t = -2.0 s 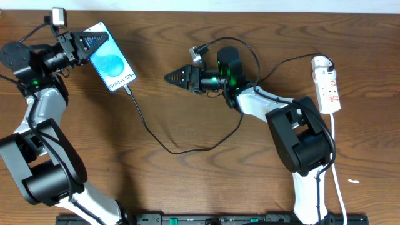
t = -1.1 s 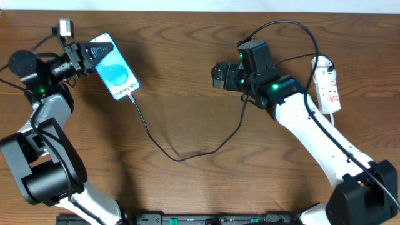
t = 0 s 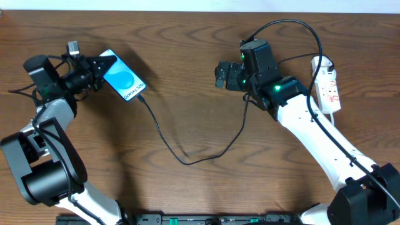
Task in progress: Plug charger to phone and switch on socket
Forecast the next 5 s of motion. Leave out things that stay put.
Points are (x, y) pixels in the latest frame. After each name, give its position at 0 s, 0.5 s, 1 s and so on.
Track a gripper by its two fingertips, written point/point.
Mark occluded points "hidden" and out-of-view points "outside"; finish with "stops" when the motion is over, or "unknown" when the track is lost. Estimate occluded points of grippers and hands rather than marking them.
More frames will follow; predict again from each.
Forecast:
blue-screen Galaxy phone: (122, 75) (126, 89) (127, 103) (129, 114) (135, 115) (137, 118) (138, 122) stops
black charging cable: (235, 139) (239, 144) (242, 149) (244, 153) (246, 157) (247, 159) (248, 161) (248, 161) (249, 161) stops
robot's left gripper: (115, 59)/(115, 59) (119, 76)/(119, 75) (121, 94)/(121, 93) (124, 101)/(125, 100) (129, 102)/(129, 101) (133, 106)/(133, 105) (133, 110)/(134, 109) (133, 111)/(134, 108) (132, 111)/(136, 107) (132, 115)/(136, 109) (128, 119)/(134, 113)

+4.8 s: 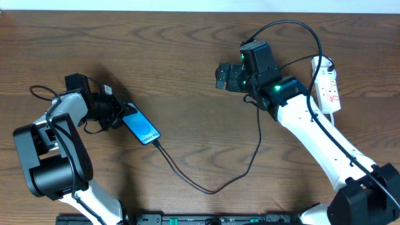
robot's left gripper: (130, 117)/(135, 111) (128, 120)/(133, 114) (126, 122)/(132, 115) (125, 122)/(132, 115) (125, 123)/(131, 116) (121, 123)/(133, 111) (104, 119)/(123, 108) (108, 96)/(136, 94) stops
robot's right gripper: (217, 71)/(247, 75) (217, 71)/(247, 75) (217, 72)/(247, 75) (217, 72)/(247, 75) (217, 72)/(247, 75) (217, 72)/(247, 75) (218, 72)/(247, 75) (218, 72)/(248, 75) (218, 72)/(248, 76) (226, 78)/(255, 80) (263, 78)/(291, 83)

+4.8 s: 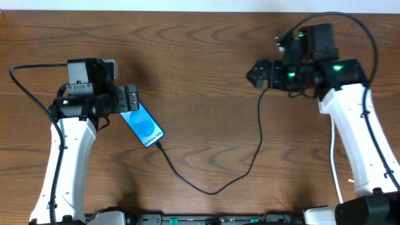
robot's right gripper: (248, 76)/(276, 79) (288, 73)/(316, 81) (325, 69)/(353, 81) (324, 62)/(350, 73) (327, 70)/(354, 77) (322, 76)/(348, 81) (320, 74)/(345, 77) (316, 76)/(339, 79) (313, 73)/(337, 75) stops

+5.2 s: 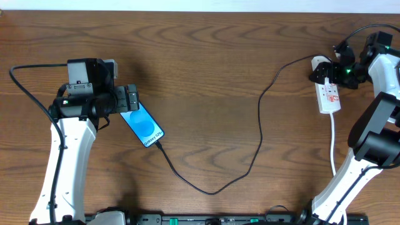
robot's right gripper: (312, 74)/(336, 77) (312, 72)/(335, 76) (312, 72)/(335, 77) (312, 72)/(335, 77) (312, 73)/(334, 79) (312, 72)/(334, 78) (312, 69)/(334, 75) (313, 69)/(334, 76) (320, 76)/(342, 88) (343, 65)/(372, 79) (358, 59)/(391, 76)

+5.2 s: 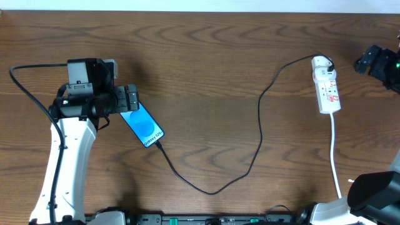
robot's left gripper: (106, 96)/(137, 94) (106, 96)/(137, 94) (106, 96)/(137, 94) (106, 97)/(137, 95) (99, 86)/(132, 85) (96, 95)/(132, 96) (91, 106)/(129, 108) (93, 117)/(132, 120) (98, 120)/(134, 123) (103, 125)/(137, 128) (102, 125)/(136, 129)

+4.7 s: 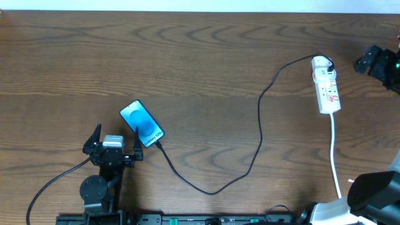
robot's right gripper: (358, 60)/(391, 77) (358, 60)/(391, 77) (358, 60)/(391, 77) (358, 60)/(391, 77) (358, 60)/(391, 77) (360, 61)/(393, 78) (363, 57)/(398, 73) (333, 79)/(365, 92) (319, 94)/(349, 105) (316, 112)/(346, 120) (312, 119)/(342, 127)

